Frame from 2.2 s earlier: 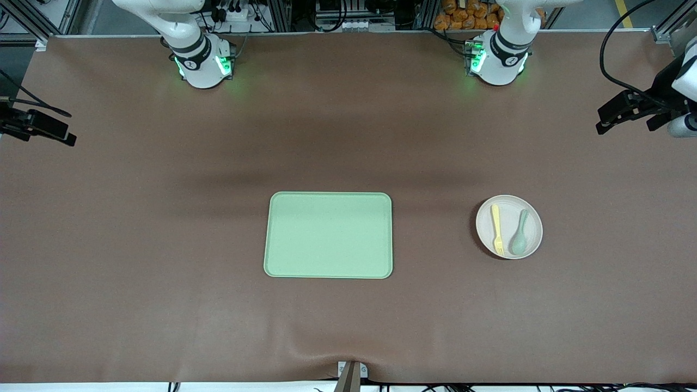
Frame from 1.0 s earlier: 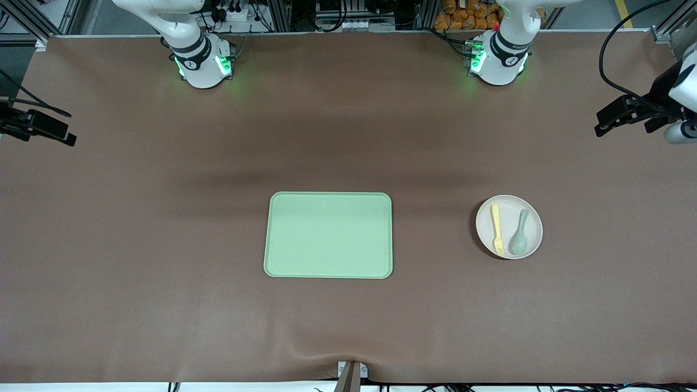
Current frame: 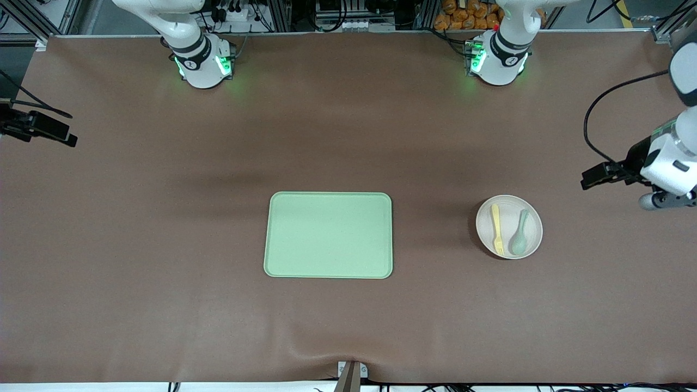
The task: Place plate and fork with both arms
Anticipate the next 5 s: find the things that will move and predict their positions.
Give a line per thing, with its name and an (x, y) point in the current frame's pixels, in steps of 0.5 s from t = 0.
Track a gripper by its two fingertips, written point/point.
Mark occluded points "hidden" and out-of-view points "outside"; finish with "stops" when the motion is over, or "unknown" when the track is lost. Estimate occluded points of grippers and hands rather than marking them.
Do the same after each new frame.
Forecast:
robot's left gripper: (584, 187)/(623, 182) (573, 208)/(608, 202) (563, 215)/(598, 211) (555, 229)/(588, 224) (564, 234)/(596, 228) (563, 240)/(594, 234) (560, 240)/(590, 234) (545, 232)/(573, 227) (536, 229)/(564, 225) (534, 228)/(556, 225) (535, 228)/(547, 226)
robot's right gripper: (33, 138)/(75, 142) (33, 138)/(75, 142) (35, 130)/(77, 135) (33, 129)/(75, 133) (36, 130)/(77, 134) (46, 141)/(88, 143) (46, 146)/(89, 148) (57, 156)/(100, 158) stops

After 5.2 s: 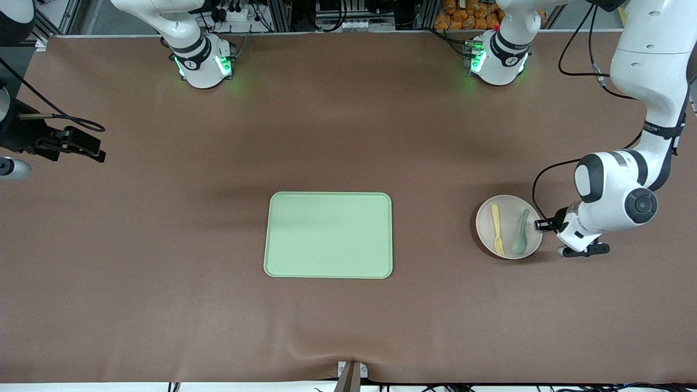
round beige plate: (509, 226) (508, 230) (501, 240) (479, 250) (430, 247) (385, 238) (376, 237) (367, 235) (360, 234) stops
yellow fork: (497, 230) (497, 234) (490, 243) (468, 254) (419, 251) (375, 241) (368, 240) (361, 238) stops
pale green spoon: (521, 233) (521, 235) (515, 243) (494, 253) (445, 251) (399, 243) (389, 242) (379, 242) (372, 242) stops
robot's left gripper: (535, 228)/(546, 226) (535, 227)/(539, 227) (532, 233)/(534, 233) (513, 244)/(514, 244) (465, 243)/(466, 243) (405, 230)/(406, 231) (378, 227)/(379, 227) (377, 229)/(378, 229) (460, 246)/(480, 245) (484, 232)/(522, 227) (502, 231)/(540, 226)
robot's right gripper: (60, 157)/(103, 158) (60, 157)/(103, 158) (62, 158)/(104, 159) (62, 159)/(105, 160) (63, 159)/(105, 160) (63, 159)/(105, 160) (64, 160)/(106, 161) (73, 170)/(114, 171) (181, 212)/(219, 203) (187, 219)/(225, 210) (201, 228)/(237, 219)

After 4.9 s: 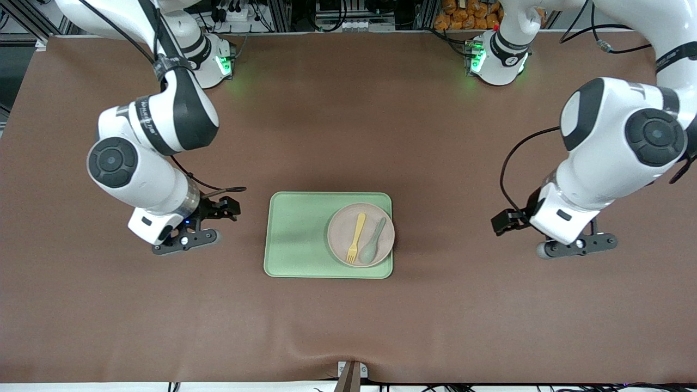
robot's left gripper: (498, 231)/(536, 226) (522, 220)/(561, 213) (557, 197)/(597, 187) (583, 166)/(627, 158) (582, 167)/(626, 159) (582, 167)/(625, 159) (578, 168)/(622, 161) (579, 168)/(622, 160) (583, 165)/(627, 158) (586, 166)/(629, 158) (595, 160)/(640, 152)
robot's right gripper: (197, 226)/(233, 217) (234, 234)/(269, 227) (272, 245)/(304, 240) (301, 236)/(331, 232) (326, 233)/(356, 230) (322, 236)/(352, 235) (336, 230)/(366, 229) (336, 229)/(364, 229) (338, 229)/(366, 229) (341, 228)/(367, 227) (354, 228)/(361, 228)

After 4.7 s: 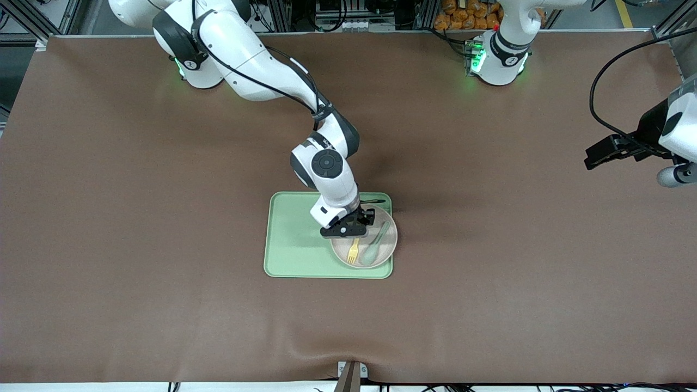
yellow fork: (357, 237) (359, 239) (362, 244) (348, 243) (319, 248) (295, 253) (282, 254) (284, 247) (281, 244) (277, 242) (273, 241)
robot's left gripper: (589, 165)/(633, 157) (599, 157)/(643, 149) (606, 144)/(651, 140) (604, 144)/(649, 140) (598, 148)/(643, 143) (596, 149)/(641, 145) (591, 151)/(635, 147) stops
robot's right gripper: (347, 229)/(364, 228) (356, 228)/(360, 228) (359, 228)/(363, 228) (345, 230)/(348, 230) (317, 232)/(321, 233) (301, 236)/(304, 237) (281, 243)/(284, 244) (282, 235)/(286, 235) (285, 229)/(288, 229) (283, 232)/(286, 232) (273, 230)/(294, 232)

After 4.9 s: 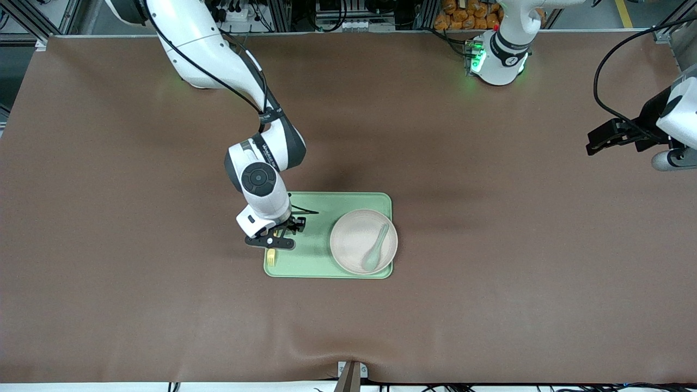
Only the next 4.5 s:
robot's right gripper: (275, 230)/(293, 232) (255, 236)/(285, 237) (219, 243)/(252, 244) (177, 248)/(211, 247) (157, 245)/(192, 244) (124, 225)/(161, 225) (76, 185)/(115, 186) (44, 156)/(84, 157) (34, 142)/(76, 144) (27, 139)/(70, 142)

